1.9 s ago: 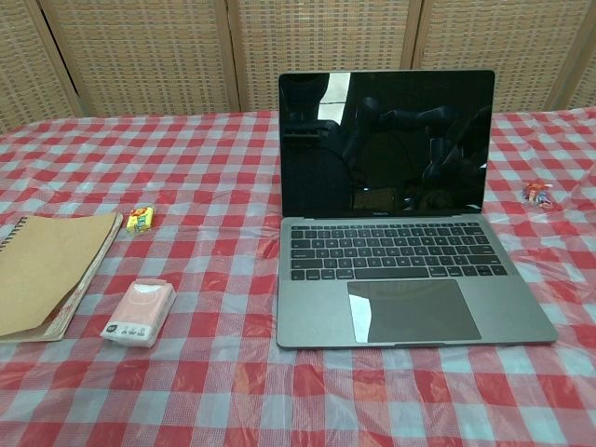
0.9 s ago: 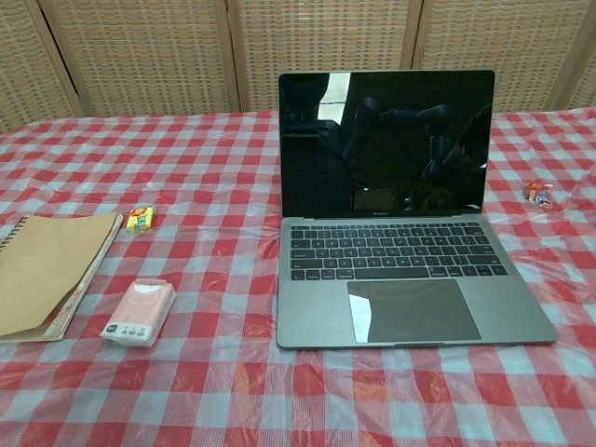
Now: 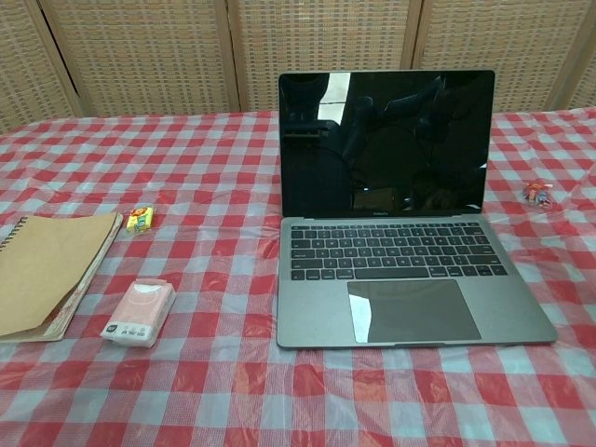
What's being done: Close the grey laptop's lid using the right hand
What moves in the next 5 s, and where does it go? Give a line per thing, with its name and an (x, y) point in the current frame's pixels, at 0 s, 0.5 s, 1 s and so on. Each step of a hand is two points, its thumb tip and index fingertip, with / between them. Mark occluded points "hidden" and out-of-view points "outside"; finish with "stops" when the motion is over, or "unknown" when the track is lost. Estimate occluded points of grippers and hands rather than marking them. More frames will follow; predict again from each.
five-fingered robot hand: outside outside (463, 2)/(449, 0) (448, 6)/(432, 17) (423, 20)/(407, 42) (414, 34)/(403, 62) (408, 41)/(399, 71) (402, 43)/(396, 75) (402, 44)/(396, 76) (405, 44)/(400, 77) (411, 43)/(406, 77)

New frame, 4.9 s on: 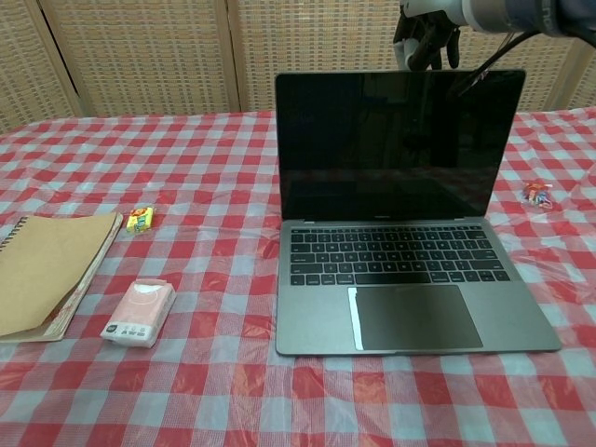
grey laptop: (403, 216) (402, 219) (404, 225) (405, 234) (404, 245) (401, 256) (400, 261) (400, 269) (400, 281) (404, 283) (405, 284)
five-fingered robot hand: (411, 43)/(406, 76) (413, 42)/(407, 80) (416, 58)/(409, 96) (419, 76)/(411, 114) (417, 102)/(408, 140) (409, 123)/(403, 162) (409, 131)/(405, 174) (420, 144)/(413, 187) (443, 166)/(436, 211) (458, 187)/(452, 231) (463, 205)/(456, 249)

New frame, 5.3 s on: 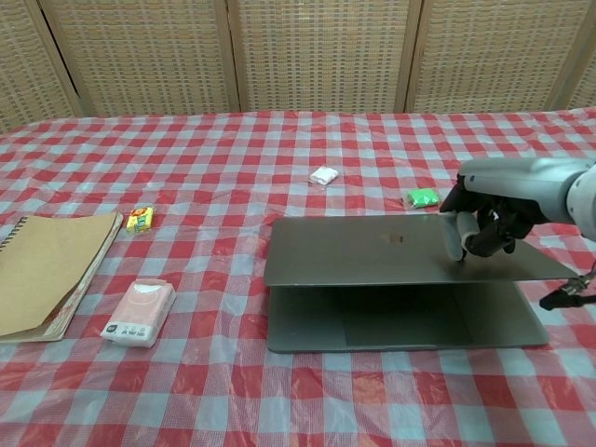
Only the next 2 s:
five-fingered robot hand: (465, 216)/(457, 260) (464, 237)/(450, 276) (470, 260)/(449, 294) (475, 264)/(453, 300) (493, 193)/(448, 184)

